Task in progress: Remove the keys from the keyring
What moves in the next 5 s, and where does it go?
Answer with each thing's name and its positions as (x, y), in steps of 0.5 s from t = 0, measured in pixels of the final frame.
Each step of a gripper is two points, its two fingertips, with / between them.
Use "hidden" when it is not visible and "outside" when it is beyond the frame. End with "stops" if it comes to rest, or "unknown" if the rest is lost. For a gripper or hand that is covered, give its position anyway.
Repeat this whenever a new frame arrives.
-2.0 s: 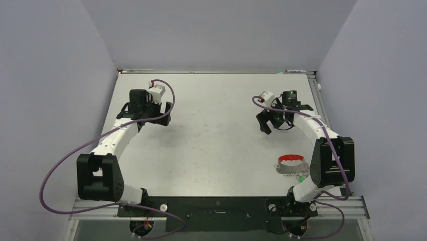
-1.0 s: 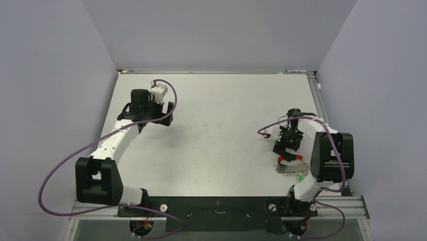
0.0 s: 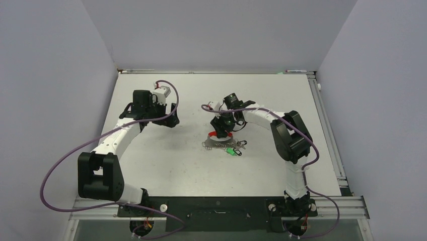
large metal keyring with red handle: (220, 140) (219, 142) (219, 142) (218, 141) (217, 137) (214, 137) (211, 137) (211, 137) (211, 136) (211, 131) (212, 127)
key with green tag: (232, 152) (230, 155) (230, 155) (228, 154) (224, 152) (221, 151) (218, 150) (212, 149) (207, 148) (210, 146) (212, 142)
key with black tag: (242, 143) (240, 145) (240, 145) (239, 145) (236, 145) (234, 145) (231, 145) (225, 150) (221, 154) (215, 148) (215, 145)
key with black tag: (238, 152) (237, 156) (237, 156) (235, 155) (231, 154) (229, 154) (225, 155) (215, 155) (207, 155) (211, 149) (213, 144)
robot's left gripper: (163, 117)/(179, 121) (188, 134)/(196, 134) (203, 144)/(208, 145) (203, 143)/(203, 143) (203, 133)/(203, 134) (203, 132)/(203, 133) (199, 132)/(200, 133) (200, 126)/(200, 127) (191, 113)/(198, 123) (193, 111)/(199, 122) (204, 123)/(205, 126)
robot's right gripper: (218, 137)/(222, 130) (230, 140)/(236, 134) (229, 144)/(235, 138) (227, 141)/(235, 133) (221, 132)/(226, 122) (216, 138)/(219, 129) (212, 139)/(214, 133) (212, 139)/(213, 136) (211, 133)/(212, 132) (211, 126)/(211, 125) (210, 126)/(210, 124)

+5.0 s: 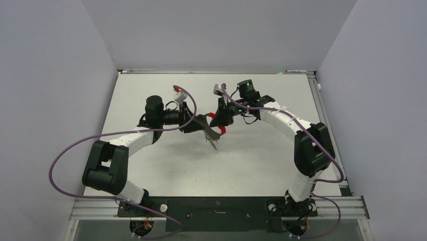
large metal keyring with red handle: (212, 127) (211, 130) (210, 131) (197, 123) (194, 120) (194, 116) (196, 116) (207, 100) (204, 95) stops
key with green tag: (212, 142) (213, 143) (213, 144) (199, 139) (198, 136) (194, 131) (199, 133) (211, 116) (207, 115) (201, 111) (200, 111)
key with black tag: (215, 145) (216, 145) (215, 146) (201, 141) (201, 138) (201, 134) (203, 134) (215, 119) (214, 119) (213, 118) (210, 121)
key with black tag: (213, 144) (213, 145) (213, 146) (199, 141) (199, 138) (198, 134) (201, 134) (213, 118) (209, 118) (209, 116) (203, 117)
robot's left gripper: (204, 123)/(205, 127) (205, 120)/(206, 123) (206, 120)/(206, 121) (196, 107)/(196, 107) (192, 104)/(192, 104) (188, 101)/(189, 101) (188, 103)/(189, 102) (173, 98)/(178, 99) (190, 106)/(197, 113) (194, 104)/(201, 110) (195, 105)/(203, 111)
robot's right gripper: (210, 126)/(210, 124) (210, 129)/(210, 127) (209, 129)/(209, 126) (208, 127)/(208, 121) (201, 128)/(200, 125) (196, 128)/(196, 127) (197, 126)/(197, 126) (208, 112)/(208, 112) (207, 105)/(207, 105) stops

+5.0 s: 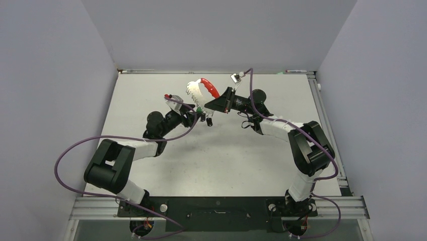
large metal keyring with red handle: (203, 95) (202, 94) (207, 93) (211, 110) (211, 131) (209, 138) (209, 138) (209, 138) (208, 138) (207, 138) (209, 143)
key with green tag: (199, 111) (199, 109) (196, 107) (198, 118) (198, 133) (200, 139) (201, 138) (203, 135) stops
key with black tag: (209, 121) (210, 121) (210, 117) (215, 130) (217, 152) (213, 152) (210, 149) (211, 149) (210, 151) (210, 153) (205, 157)
key with black tag: (203, 117) (202, 118) (207, 115) (212, 129) (211, 151) (203, 151) (200, 149) (202, 149) (205, 150) (207, 152) (203, 155)
robot's left gripper: (195, 105)/(203, 111) (198, 104)/(202, 108) (199, 107)/(200, 108) (199, 117)/(200, 117) (197, 139)/(197, 139) (195, 137)/(196, 138) (194, 136)/(194, 137) (197, 128)/(197, 129) (205, 121)/(204, 122) (207, 122)/(207, 123) (206, 128)/(205, 129)
robot's right gripper: (204, 105)/(205, 105) (204, 106)/(204, 106) (208, 103)/(208, 103) (211, 113)/(211, 113) (212, 139)/(213, 140) (214, 143)/(217, 144) (224, 129)/(228, 128) (228, 125)/(231, 123) (228, 123)/(232, 119) (232, 120)/(235, 116) (232, 120)/(235, 117)

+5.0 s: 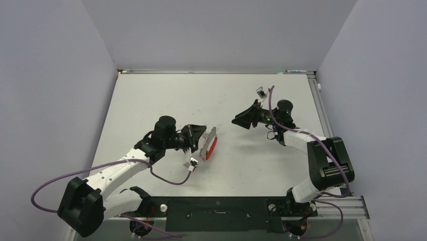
large metal keyring with red handle: (209, 144) (210, 143) (208, 145) (206, 149) (204, 156) (203, 155) (202, 153) (207, 148) (206, 141) (201, 146) (200, 146)
key with green tag: (204, 134) (204, 134) (201, 137) (197, 142) (197, 148) (199, 145) (200, 140) (204, 139) (204, 140) stops
key with black tag: (204, 157) (198, 156) (194, 153) hidden hidden hidden (189, 148) (193, 155) (208, 157) (216, 159) (216, 156)
key with black tag: (203, 156) (197, 154) (192, 152) hidden hidden hidden (187, 148) (192, 156) (206, 156) (214, 158) (213, 156)
robot's left gripper: (206, 128)/(206, 128) (207, 128)/(206, 128) (203, 132)/(203, 133) (199, 136)/(198, 137) (194, 142)/(193, 142) (196, 143)/(195, 144) (197, 143)/(197, 144) (203, 143)/(203, 144) (202, 144)/(203, 145) (201, 147)/(201, 148) (200, 147)/(200, 148)
robot's right gripper: (232, 120)/(235, 117) (232, 121)/(235, 117) (230, 122)/(232, 117) (224, 131)/(225, 126) (224, 135)/(225, 131) (225, 135)/(225, 131) (229, 132)/(229, 129) (224, 136)/(225, 132) (214, 138)/(215, 132) (207, 145)/(207, 138) (204, 147)/(205, 141)

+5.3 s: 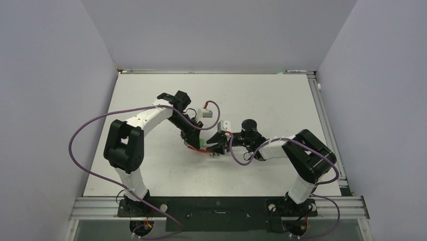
large metal keyring with red handle: (199, 146) (199, 146) (201, 146) (202, 148) (203, 148) (203, 147) (203, 149) (206, 150) (206, 149) stops
key with black tag: (216, 154) (215, 153) (214, 155) (215, 158) (214, 159) (213, 159) (212, 161) (213, 162) (211, 162) (208, 160) (206, 160)
key with black tag: (212, 154) (212, 155) (211, 157) (213, 158) (212, 159) (211, 159) (211, 161) (212, 162) (209, 162) (205, 158) (204, 158)
robot's right gripper: (206, 148)/(206, 142) (209, 142)/(210, 136) (206, 146)/(206, 140) (204, 147)/(204, 141) (203, 147)/(203, 142) (203, 147)/(203, 145) (203, 146)/(203, 145) (205, 146)/(205, 144) (206, 145)/(206, 144) (205, 142)/(205, 141) (205, 139)/(205, 138)

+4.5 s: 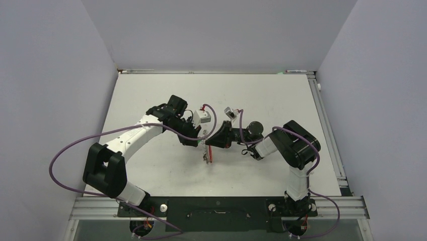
key with black tag: (207, 160) (206, 160) (205, 160) (204, 159) (200, 158) (197, 158) (195, 157) (197, 157) (193, 158) stops
key with black tag: (205, 158) (204, 158) (203, 158) (202, 158) (198, 157) (195, 156) (193, 156) (196, 156) (192, 157) stops
robot's left gripper: (197, 145)/(198, 145) (198, 141)/(199, 142) (196, 143)/(197, 144) (197, 144)/(197, 145) (196, 144)/(196, 145) (196, 141)/(196, 142) (196, 143)/(196, 143) (193, 144)/(193, 145) (192, 138)/(193, 139) stops

